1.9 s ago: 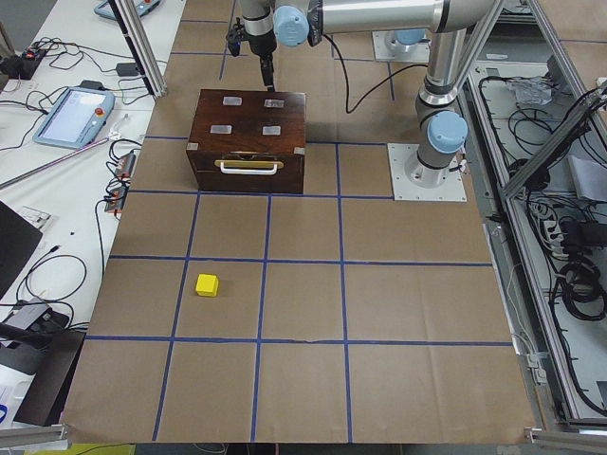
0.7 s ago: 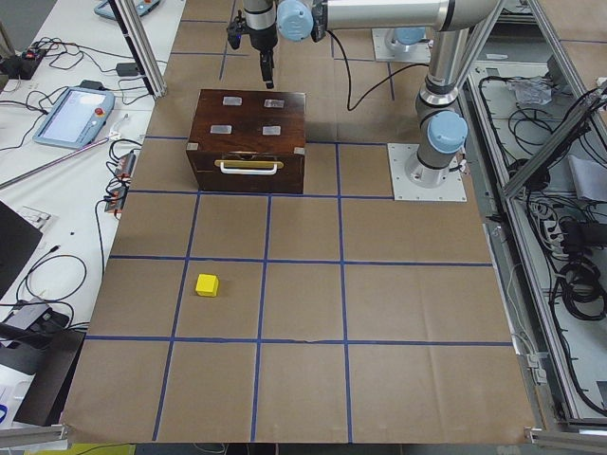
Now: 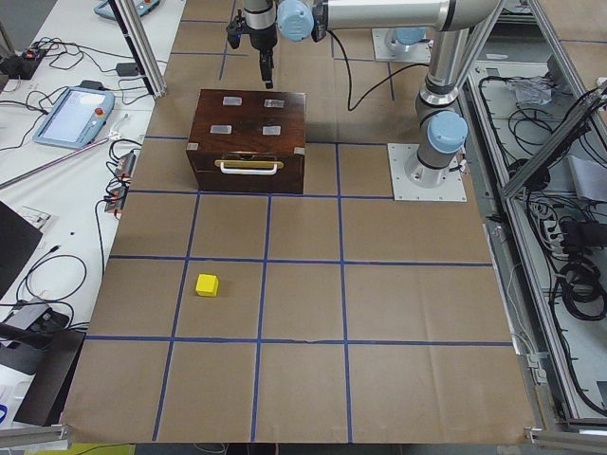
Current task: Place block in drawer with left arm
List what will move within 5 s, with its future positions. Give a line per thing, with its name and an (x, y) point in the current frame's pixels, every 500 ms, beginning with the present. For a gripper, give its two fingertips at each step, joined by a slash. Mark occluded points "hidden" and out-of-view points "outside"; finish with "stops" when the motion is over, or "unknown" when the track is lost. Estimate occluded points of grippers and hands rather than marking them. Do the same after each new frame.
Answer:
robot's left gripper: (270, 88)/(270, 70) (265, 96)/(267, 77) (260, 126)/(263, 104) (258, 169)/(259, 143) (246, 190)/(248, 163) (240, 198)/(242, 171) (239, 197)/(241, 170) (241, 195)/(242, 168) (242, 195)/(243, 168) (245, 196)/(246, 169) (246, 199)/(248, 172)

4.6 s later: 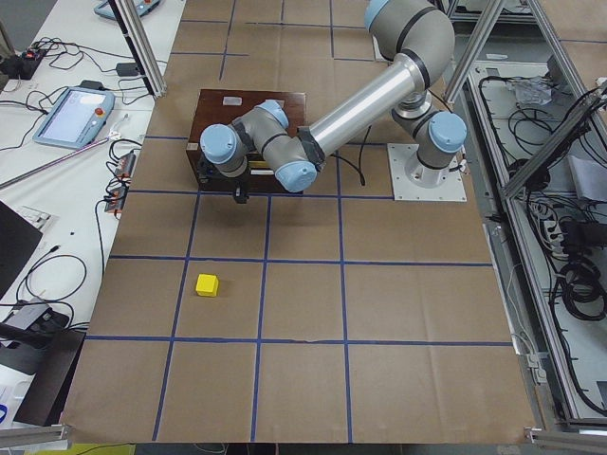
wooden drawer with white handle: (248, 157) (247, 162) (247, 167) (247, 172) (247, 177) (246, 181) (246, 185) stops
robot's left gripper: (246, 196)/(247, 169) (247, 199)/(248, 172) (248, 208)/(250, 181) (254, 222)/(254, 195) (257, 233)/(256, 205) (259, 241)/(259, 214) (261, 246)/(260, 219) (260, 251)/(260, 223) (241, 263)/(243, 234) (212, 290)/(220, 261) (202, 299)/(210, 271)

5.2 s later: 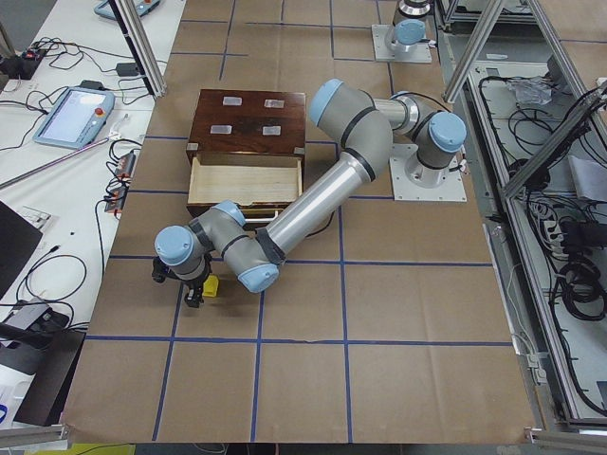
yellow block: (207, 285) (207, 285) (213, 269) (220, 251) (229, 231) (243, 200) (255, 176) (252, 180) stops
robot's left gripper: (200, 300)/(207, 273) (201, 302)/(208, 276) (204, 295)/(209, 279) (212, 275)/(216, 258) (235, 218)/(239, 201) (253, 189)/(255, 173) (251, 189)/(253, 174) (249, 193)/(250, 178) stops

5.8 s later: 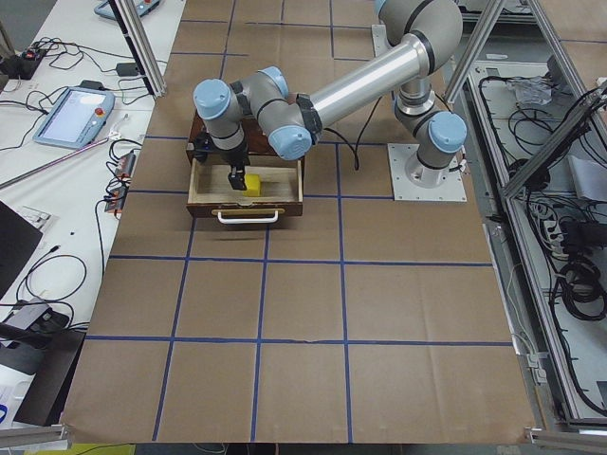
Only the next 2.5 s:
robot's left gripper: (244, 188)/(247, 167) (253, 164)/(255, 140) (263, 113)/(265, 91) (274, 86)/(275, 67) stops

